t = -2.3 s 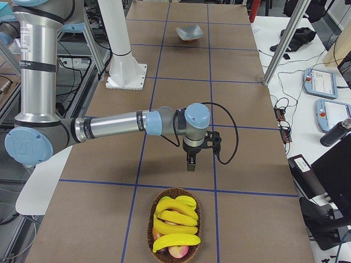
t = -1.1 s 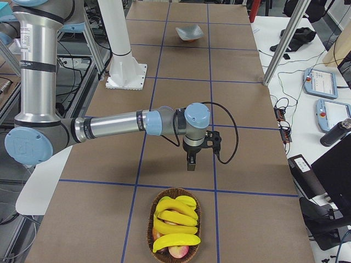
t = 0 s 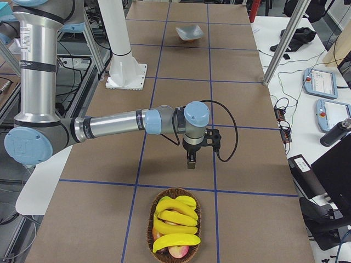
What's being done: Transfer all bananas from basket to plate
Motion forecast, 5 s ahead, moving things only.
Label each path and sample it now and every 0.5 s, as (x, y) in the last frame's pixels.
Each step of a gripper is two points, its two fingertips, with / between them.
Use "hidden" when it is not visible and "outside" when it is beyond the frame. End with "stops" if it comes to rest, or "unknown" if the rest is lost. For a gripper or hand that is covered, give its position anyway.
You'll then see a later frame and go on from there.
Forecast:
robot's right gripper: (190, 148)/(190, 166) (190, 151)/(190, 170) (199, 177)/(201, 199) (198, 198)/(200, 221) (180, 216)/(181, 240) (172, 225)/(173, 250) (168, 226)/(168, 250) (167, 225)/(168, 249) (166, 227)/(166, 247) (166, 230)/(166, 245) (167, 233)/(168, 245)

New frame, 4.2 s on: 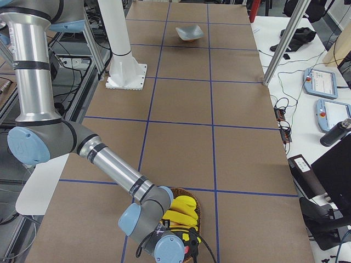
yellow banana: (176, 240) (180, 241) (185, 243) (194, 222) (208, 183) (221, 144) (218, 113) (211, 84) (205, 66) (201, 58) (199, 50)
robot's left gripper: outside outside outside outside outside outside (207, 1)/(210, 1) (206, 14)/(208, 14) (208, 21)/(210, 21) (207, 32)/(210, 30) (204, 33)/(210, 28)
robot's right gripper: (166, 228)/(167, 247) (166, 232)/(167, 244) (170, 234)/(171, 245) (181, 225)/(182, 237) (203, 194)/(204, 206) (215, 141)/(215, 151) (209, 96)/(209, 104) (202, 72)/(202, 79) (197, 62)/(197, 69) (192, 54)/(192, 61) (188, 46)/(189, 53)

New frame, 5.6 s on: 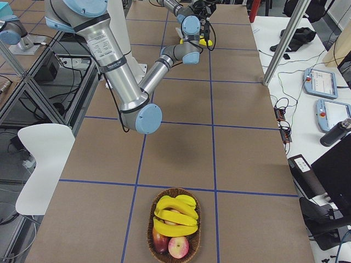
yellow banana: (197, 41) (194, 38) (193, 37) (192, 36) (191, 35) (190, 34) (189, 33) (192, 28) (194, 24) (195, 22) (193, 25)
robot's left gripper: (200, 35)/(207, 26) (198, 36)/(205, 26) (195, 38)/(201, 29) (193, 39)/(199, 30) (193, 39)/(199, 31) (194, 38)/(197, 34) (194, 38)/(196, 34) (196, 32)/(199, 29) (200, 23)/(202, 22) (198, 25)/(200, 25) (196, 27)/(198, 27)
robot's right gripper: (189, 36)/(189, 43) (187, 32)/(187, 39) (184, 30)/(185, 37) (184, 30)/(185, 37) (183, 29)/(184, 36) (183, 28)/(185, 37) (184, 25)/(187, 41) (189, 37)/(191, 52) (198, 54)/(199, 70) (204, 70)/(203, 86) (206, 77)/(204, 93)

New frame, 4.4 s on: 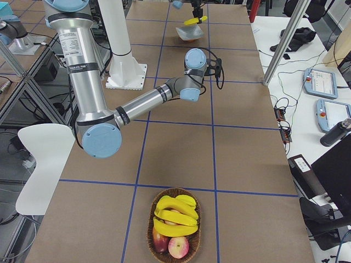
yellow banana: (196, 21) (193, 24) (191, 27) (188, 30) (193, 32) stops
robot's left gripper: (199, 24)/(201, 23) (196, 26)/(198, 27) (194, 29)/(197, 30) (193, 30)/(195, 31) (192, 28)/(196, 31) (194, 21)/(198, 24) (197, 11)/(202, 11) (198, 9)/(202, 10) (200, 4)/(202, 6) (199, 1)/(200, 4) (199, 1)/(200, 4)
robot's right gripper: (203, 66)/(202, 82) (206, 76)/(204, 92) (206, 78)/(204, 94) (206, 78)/(204, 94) (206, 78)/(204, 94) (206, 80)/(203, 96) (205, 101)/(203, 117) (204, 132)/(203, 150) (196, 158)/(198, 177) (181, 174)/(183, 194) (172, 181)/(177, 200)

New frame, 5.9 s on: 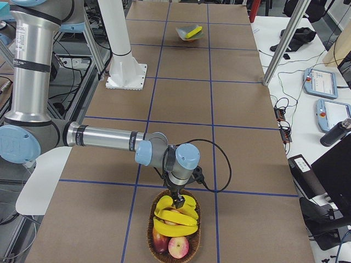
curved yellow banana: (176, 206) (176, 206) (176, 206) (176, 206) (176, 206) (176, 205) (185, 199) (193, 193) (201, 176) (208, 140) (215, 104)
robot's left gripper: (199, 1)/(200, 4) (199, 1)/(200, 4) (199, 1)/(200, 4) (199, 1)/(199, 4) (199, 1)/(199, 4) (199, 1)/(199, 4) (199, 1)/(199, 4) (199, 1)/(199, 4) (199, 2)/(200, 4) (206, 2)/(209, 2) (211, 12)/(214, 11)
robot's right gripper: (166, 186)/(174, 204) (162, 191)/(170, 209) (162, 192)/(169, 210) (161, 193)/(167, 210) (160, 194)/(166, 209) (161, 199)/(165, 207) (166, 197)/(170, 205) (172, 192)/(177, 200) (186, 173)/(191, 181) (202, 138)/(206, 146) (202, 99)/(205, 105)

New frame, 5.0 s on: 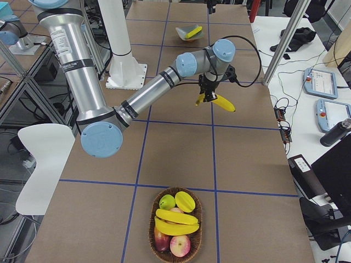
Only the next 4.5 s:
curved yellow banana: (216, 100) (206, 78) (201, 66) (197, 56) (194, 46) (192, 42) (191, 41) stops
robot's left gripper: (211, 14)/(214, 12) (207, 30)/(210, 28) (203, 35)/(208, 31) (197, 38)/(203, 34) (194, 41)/(200, 37) (193, 42)/(199, 38) (193, 44)/(198, 39) (191, 44)/(196, 39) stops
robot's right gripper: (201, 96)/(205, 102) (194, 72)/(196, 78) (186, 55)/(188, 61) (182, 46)/(185, 52) (181, 42)/(183, 47) (178, 39)/(181, 44) (176, 36)/(179, 42) stops

